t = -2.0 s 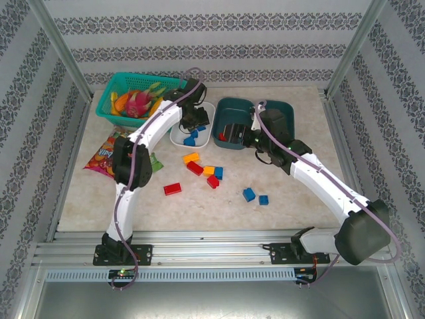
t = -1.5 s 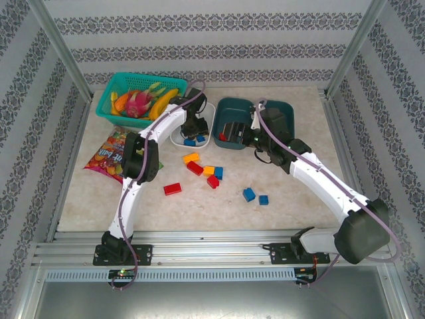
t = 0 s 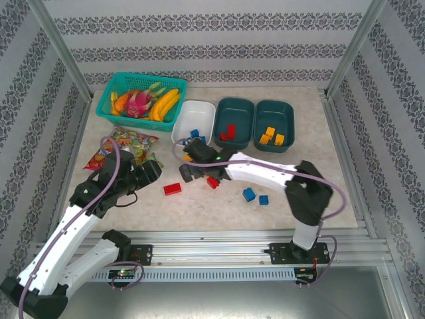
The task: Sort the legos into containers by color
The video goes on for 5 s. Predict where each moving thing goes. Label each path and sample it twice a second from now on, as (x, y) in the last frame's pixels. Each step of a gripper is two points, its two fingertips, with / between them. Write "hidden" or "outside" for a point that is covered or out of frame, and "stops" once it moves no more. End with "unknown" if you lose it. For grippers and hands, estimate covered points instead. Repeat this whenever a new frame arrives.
long yellow lego brick: (191, 158) hidden hidden hidden hidden hidden (266, 118) (266, 121) (267, 125) stops
robot's left gripper: (142, 176)/(158, 169) (132, 182)/(148, 173) (131, 184)/(147, 176) (131, 184)/(147, 176) (132, 183)/(148, 175) (149, 170)/(164, 162) (201, 141)/(217, 138) (209, 134)/(224, 131) (205, 134)/(221, 132) (204, 151)/(220, 151) (219, 177)/(234, 177)
robot's right gripper: (188, 171)/(209, 161) (186, 165)/(207, 159) (183, 162)/(203, 157) (185, 158)/(198, 156) (175, 165)/(189, 161) (190, 141)/(205, 139) (263, 115)/(276, 121) (264, 115)/(276, 120) (262, 116)/(277, 122) (243, 119)/(261, 122) (256, 170)/(274, 171)

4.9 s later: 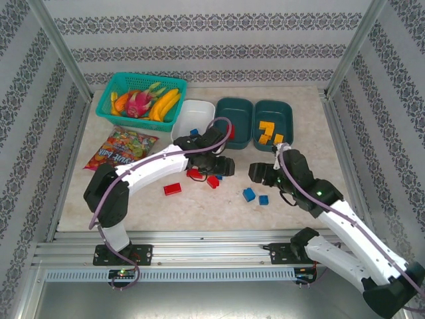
blue lego brick: (249, 194) (249, 194) (249, 195) (245, 193) (218, 140) (200, 121) (199, 127) stops
robot's left gripper: (215, 171)/(230, 172) (238, 190)/(255, 188) (240, 197)/(255, 193) (242, 195)/(249, 193) (209, 137)/(216, 134) (195, 125)/(202, 123) (193, 126)/(204, 122) (170, 118)/(185, 112) (147, 164)/(161, 157) (152, 168)/(165, 160) (175, 156)/(189, 149)
robot's right gripper: (252, 167)/(270, 169) (260, 166)/(278, 166) (263, 172)/(281, 170) (262, 173)/(280, 171) (245, 151)/(263, 151) (228, 135)/(245, 137) (222, 151)/(240, 151) (205, 190)/(224, 185) (207, 191)/(222, 184) (209, 186)/(215, 182) (219, 150)/(227, 149)

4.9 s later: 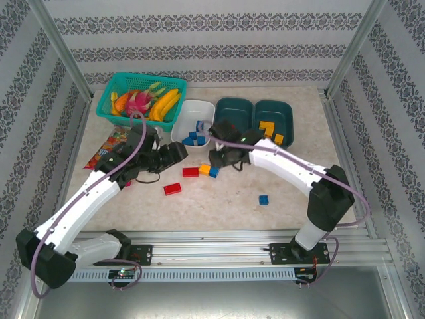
robot's left gripper: (173, 161)/(186, 154) (189, 139)/(203, 131) (190, 139)/(204, 131) (190, 146)/(204, 142) (210, 157)/(225, 162) (209, 165)/(222, 172) (212, 173)/(219, 176) (215, 147)/(222, 150) (193, 114)/(200, 115) (183, 122)/(192, 123) (183, 119)/(195, 120)
robot's right gripper: (215, 162)/(223, 159) (233, 125)/(240, 125) (233, 131)/(245, 133) (228, 109)/(242, 111) (245, 177)/(261, 178) (248, 181)/(264, 183) (245, 182)/(261, 184) (234, 163)/(248, 165) (222, 134)/(236, 138) (224, 132)/(237, 137) (225, 135)/(239, 139)

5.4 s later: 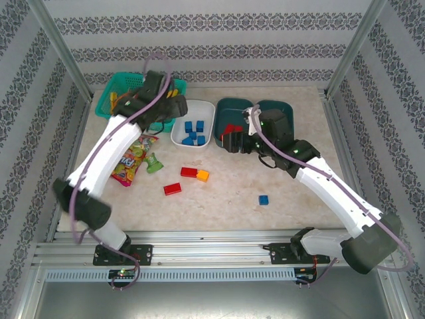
small yellow lego brick: (203, 175) hidden (203, 175) hidden hidden hidden hidden hidden (272, 117) stops
robot's left gripper: (162, 110)/(181, 106) (146, 170)/(163, 162) (142, 180)/(157, 172) (143, 181)/(158, 173) (155, 169)/(170, 163) (195, 141)/(211, 138) (215, 136)/(231, 135) (232, 117)/(248, 118) (235, 125)/(252, 128) (243, 161)/(260, 165) (255, 199)/(273, 203)
robot's right gripper: (224, 139)/(241, 136) (204, 166)/(218, 155) (196, 178)/(209, 166) (202, 182)/(209, 175) (212, 167)/(218, 162) (265, 123)/(273, 124) (268, 115)/(275, 117) (267, 119)/(277, 122) (276, 109)/(288, 113) (276, 152)/(293, 159) (287, 178)/(304, 184)

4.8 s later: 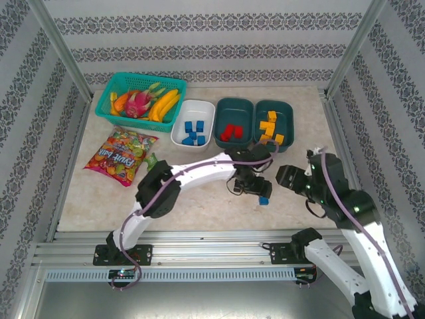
blue lego brick: (264, 200) (264, 200) (262, 200) hidden hidden hidden (202, 115) (207, 118) stops
robot's left gripper: (248, 193)/(265, 197) (257, 199)/(273, 202) (256, 197)/(265, 199) (250, 191)/(257, 194) (218, 137)/(225, 137) (198, 111)/(205, 109) (197, 115)/(204, 112) (196, 113)/(207, 108) (161, 142)/(176, 133) (136, 183)/(150, 173) (134, 189)/(149, 179)
robot's right gripper: (281, 172)/(298, 178) (288, 182)/(305, 188) (288, 184)/(304, 189) (285, 182)/(301, 187) (264, 160)/(279, 165) (235, 133)/(249, 139) (223, 113)/(237, 117) (219, 123)/(234, 125) (201, 163)/(215, 153) (190, 178)/(199, 165) (189, 175)/(195, 167)

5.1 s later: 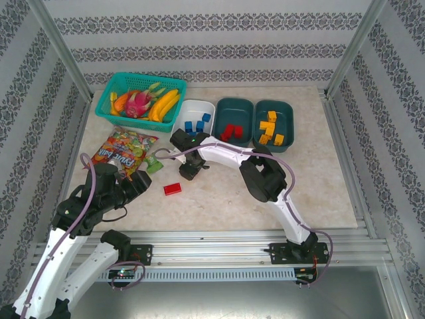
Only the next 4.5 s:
robot's left gripper: (134, 189)/(149, 179) (144, 180)/(158, 172) (167, 146)/(181, 138) (175, 135)/(189, 128) (175, 126)/(188, 119) (142, 143)/(158, 138) (128, 172)/(144, 166) (128, 173)/(143, 167) (130, 172)/(146, 166) (165, 156)/(179, 149)
robot's right gripper: (189, 175)/(195, 167) (192, 165)/(197, 160) (229, 116)/(235, 117) (225, 114)/(232, 118) (225, 117)/(236, 121) (185, 159)/(196, 152) (172, 195)/(180, 179) (171, 192)/(177, 179) (173, 184)/(176, 179) (209, 128)/(215, 127)

